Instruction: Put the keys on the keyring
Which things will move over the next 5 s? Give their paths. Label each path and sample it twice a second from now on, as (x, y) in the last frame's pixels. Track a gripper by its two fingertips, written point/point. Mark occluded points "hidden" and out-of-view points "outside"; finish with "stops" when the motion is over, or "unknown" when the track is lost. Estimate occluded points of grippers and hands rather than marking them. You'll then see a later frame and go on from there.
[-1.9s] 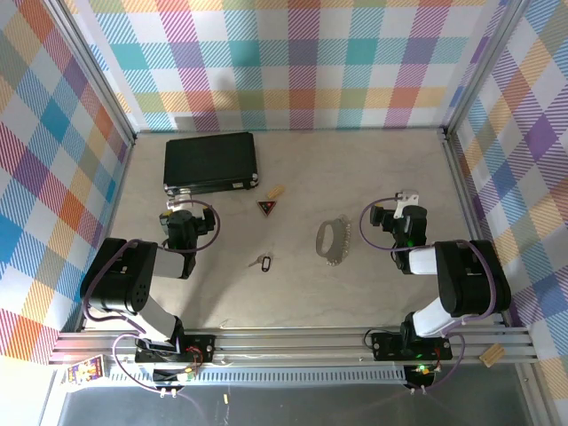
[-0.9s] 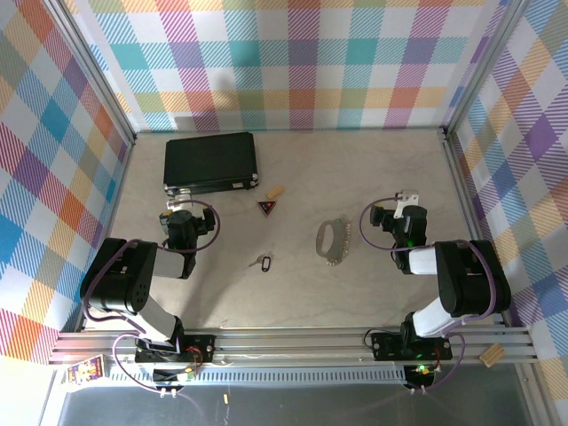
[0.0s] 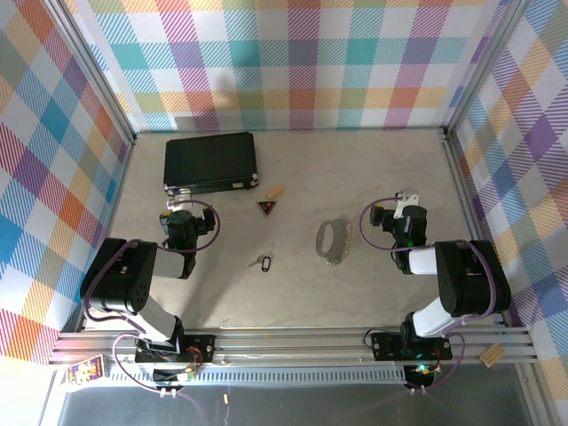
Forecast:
robot's left gripper: (173, 212)/(203, 207) (173, 212)/(203, 207) (173, 212)/(203, 207) (171, 211)/(201, 205) (169, 206)/(200, 197) (218, 229)/(247, 227) (274, 255)/(298, 261) (310, 263)/(326, 266) (322, 261)/(330, 263) stops
robot's right gripper: (379, 205)/(409, 207) (379, 205)/(409, 207) (379, 205)/(409, 207) (378, 203)/(408, 204) (382, 186)/(413, 193) (348, 213)/(375, 215) (341, 234)/(364, 238) (350, 237)/(371, 242) (354, 236)/(375, 242) stops

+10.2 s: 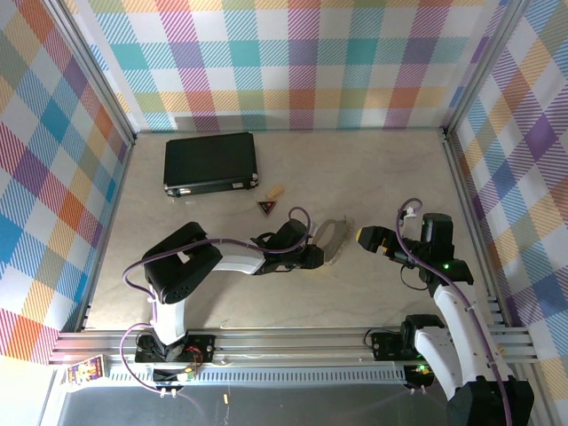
metal plate with keyrings: (332, 241) (331, 241) (331, 241) (331, 241) (331, 241) (320, 247) (307, 253) (302, 265) (303, 278) (306, 284) (316, 281)
robot's left gripper: (318, 257)/(322, 257) (315, 255)/(319, 255) (316, 256)/(320, 256) (316, 256)/(319, 256) (318, 255)/(319, 255) (312, 252)/(313, 252) (312, 237)/(312, 237) (314, 235)/(314, 235) (315, 242)/(315, 243) (319, 253)/(319, 253) (319, 255)/(319, 256)
robot's right gripper: (359, 234)/(379, 241) (359, 234)/(379, 241) (360, 232)/(380, 240) (360, 233)/(381, 240) (361, 234)/(382, 241) (362, 234)/(383, 240) (360, 231)/(378, 231) (356, 243)/(363, 227) (353, 253)/(354, 238) (346, 263)/(345, 251) (329, 269)/(327, 258)

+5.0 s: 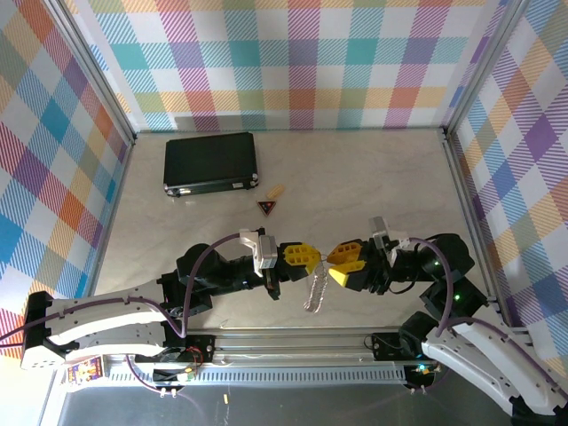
metal plate with keyrings: (316, 281) (314, 280) (312, 279) (312, 275) (316, 269) (317, 268) (308, 288) (308, 305) (306, 305) (304, 293) (302, 298)
robot's left gripper: (319, 255)/(319, 256) (316, 258)/(316, 258) (315, 257)/(315, 257) (315, 257)/(315, 257) (312, 257)/(312, 257) (300, 250)/(305, 262) (302, 261)/(305, 274) (308, 267)/(311, 279) (311, 273)/(312, 278) (305, 273)/(305, 273) (312, 274)/(312, 275)
robot's right gripper: (329, 269)/(327, 258) (320, 264)/(320, 261) (318, 264)/(318, 262) (317, 266)/(316, 262) (316, 263)/(316, 262) (324, 262)/(324, 261) (320, 269)/(320, 268) (317, 278)/(317, 277) (315, 278)/(315, 278) (321, 288)/(321, 267) (316, 282)/(317, 263)

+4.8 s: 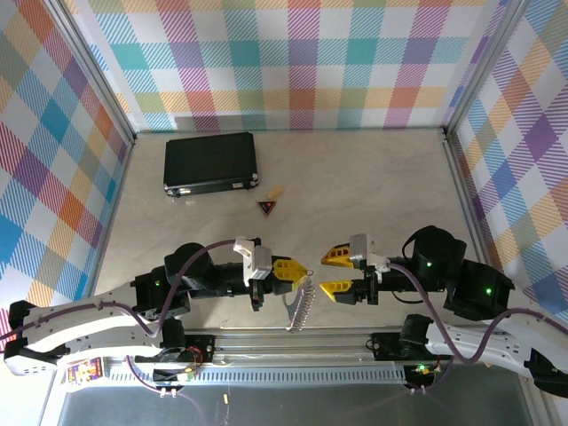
metal plate with keyrings: (299, 302) (307, 292) (313, 285) (312, 285) (307, 292) (307, 293) (307, 293) (305, 294) (302, 295) (299, 298) (297, 296)
robot's left gripper: (306, 272)/(306, 273) (313, 272)/(313, 273) (313, 273)/(313, 273) (310, 274)/(310, 275) (307, 273)/(307, 274) (308, 274)/(308, 274) (308, 274)/(308, 275) (297, 263)/(299, 275) (299, 269)/(301, 281) (299, 272)/(300, 277) (299, 277)/(299, 277)
robot's right gripper: (319, 284)/(320, 263) (315, 280)/(316, 265) (314, 277)/(314, 270) (312, 278)/(312, 270) (312, 278)/(312, 271) (311, 280)/(311, 274) (310, 276)/(310, 275) (311, 278)/(311, 277) (307, 280)/(307, 279) stops

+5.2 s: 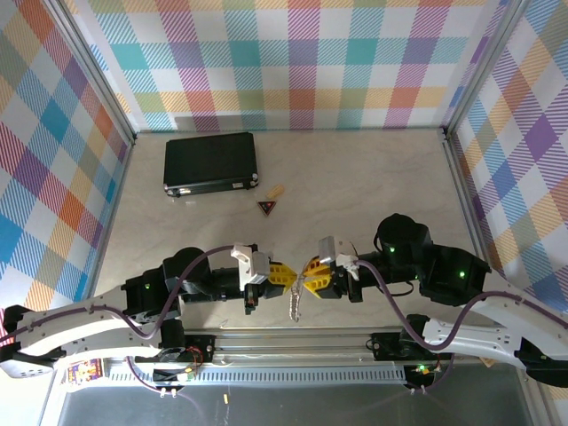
metal plate with keyrings: (297, 294) (280, 271) (265, 279) (252, 280) (248, 280) (248, 283) (247, 284) (244, 285) (242, 286) (238, 281) (235, 283)
robot's left gripper: (295, 276)/(295, 276) (277, 266)/(278, 267) (260, 265)/(260, 266) (245, 266)/(245, 267) (239, 270)/(239, 270) (240, 273)/(240, 273) (240, 273)/(240, 273) (237, 273)/(237, 273) (237, 273)/(237, 273) (229, 272)/(229, 273) (228, 273)/(228, 273)
robot's right gripper: (304, 285)/(304, 276) (304, 287)/(309, 251) (299, 249)/(316, 227) (281, 249)/(299, 236) (266, 248)/(279, 238) (263, 253)/(273, 247) (264, 258)/(271, 253) (262, 262)/(267, 258) (262, 262)/(266, 259) (262, 261)/(270, 249) (263, 265)/(267, 251)

